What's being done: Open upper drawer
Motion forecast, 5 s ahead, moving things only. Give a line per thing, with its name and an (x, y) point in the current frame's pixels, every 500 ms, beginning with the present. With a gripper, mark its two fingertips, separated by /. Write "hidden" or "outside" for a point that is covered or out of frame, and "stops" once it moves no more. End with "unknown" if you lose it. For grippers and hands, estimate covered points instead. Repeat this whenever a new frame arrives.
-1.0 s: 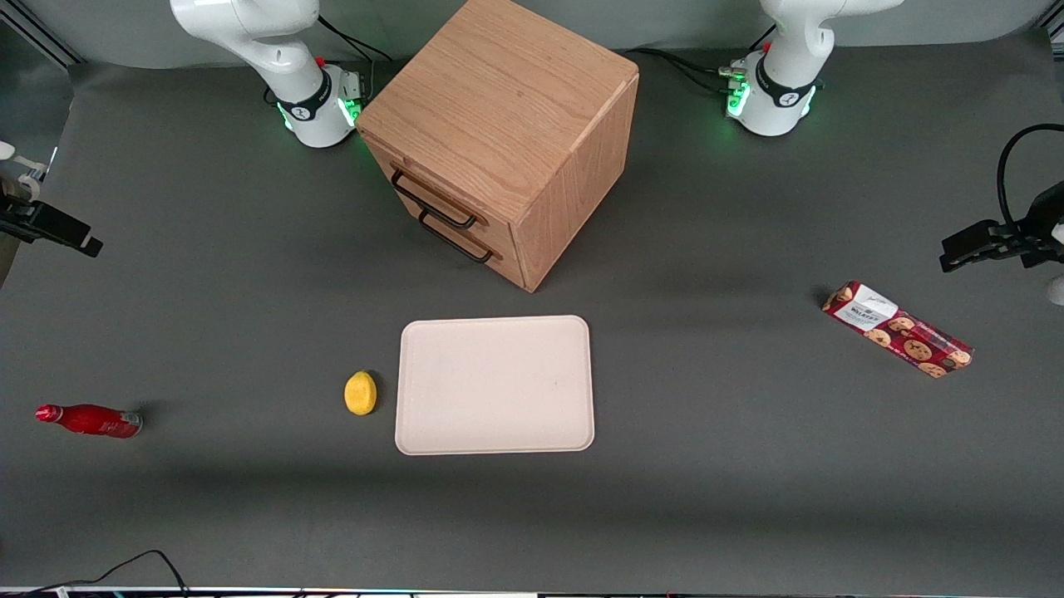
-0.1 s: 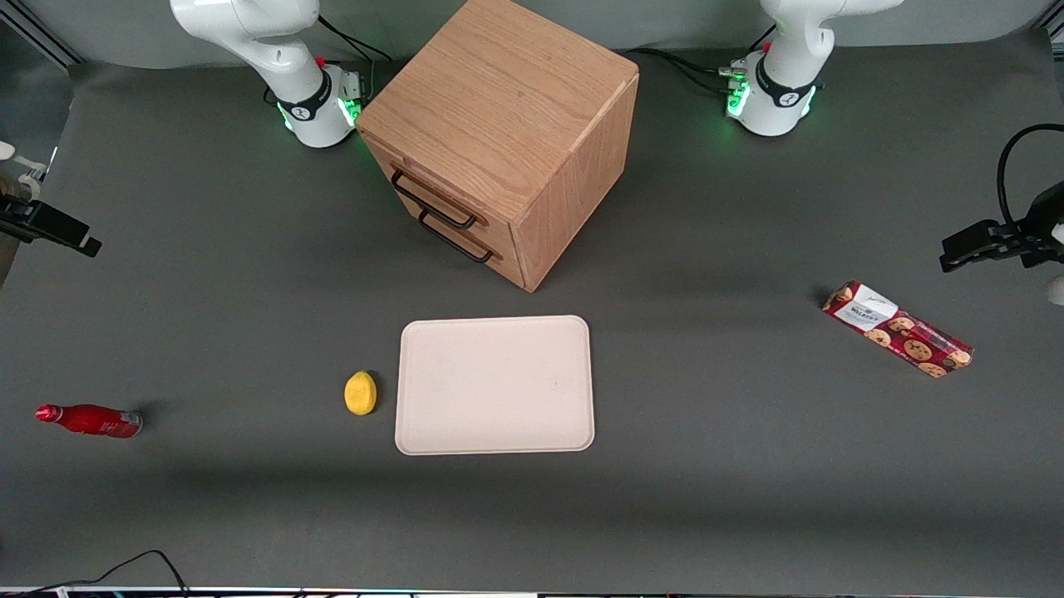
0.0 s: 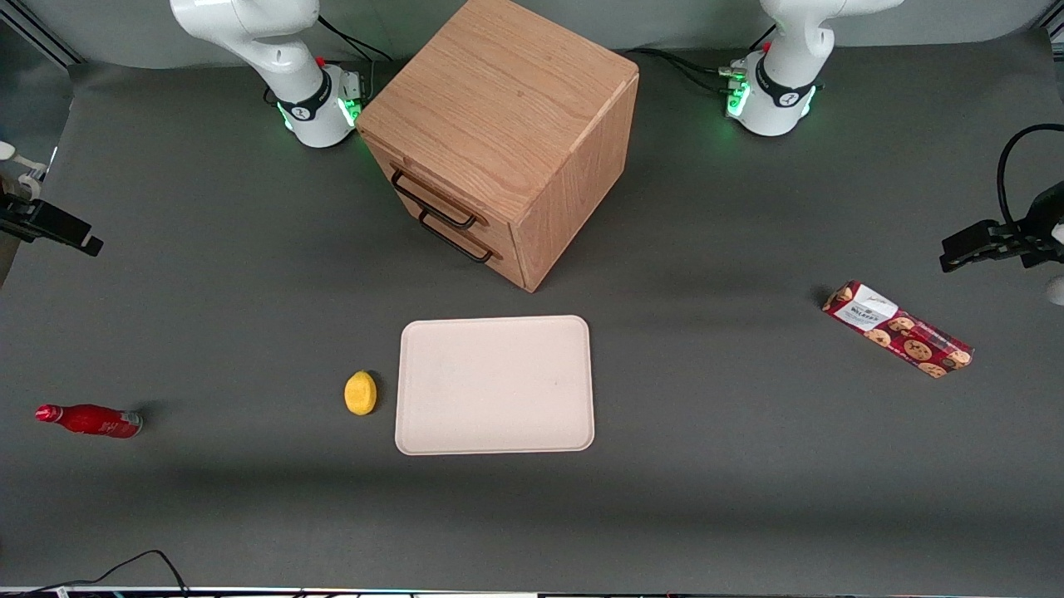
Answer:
wooden upper drawer with black handle: (487, 138) (487, 138) (487, 138) (487, 138) (487, 138) (487, 138) (487, 138) (487, 138) (485, 141) (477, 151) (463, 167)
gripper: (39, 236)/(98, 249) (105, 234)/(169, 236) (191, 219)/(259, 207) (276, 213)/(338, 191) (327, 226)/(377, 193) (366, 233)/(408, 198) (381, 236)/(421, 203) (396, 237)/(434, 204) (398, 239)/(432, 204) (393, 252)/(426, 215) (368, 272)/(401, 235)

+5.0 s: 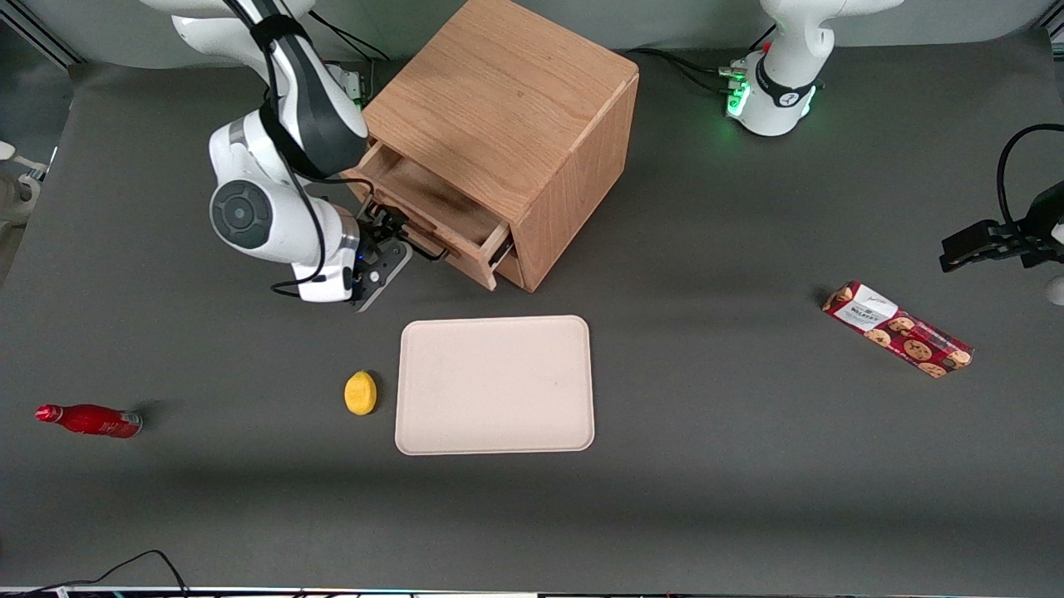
wooden upper drawer with black handle: (464, 166) (451, 183) (437, 200) (427, 213) (419, 224) (412, 233) (406, 241) stops
gripper: (369, 272)/(402, 234) (357, 292)/(389, 254) (338, 310)/(370, 270) (324, 324)/(355, 283) (316, 341)/(348, 297) (319, 351)/(350, 308) (297, 367)/(331, 323) (275, 377)/(313, 331) (244, 329)/(297, 308) (223, 272)/(281, 276) (158, 234)/(212, 245)

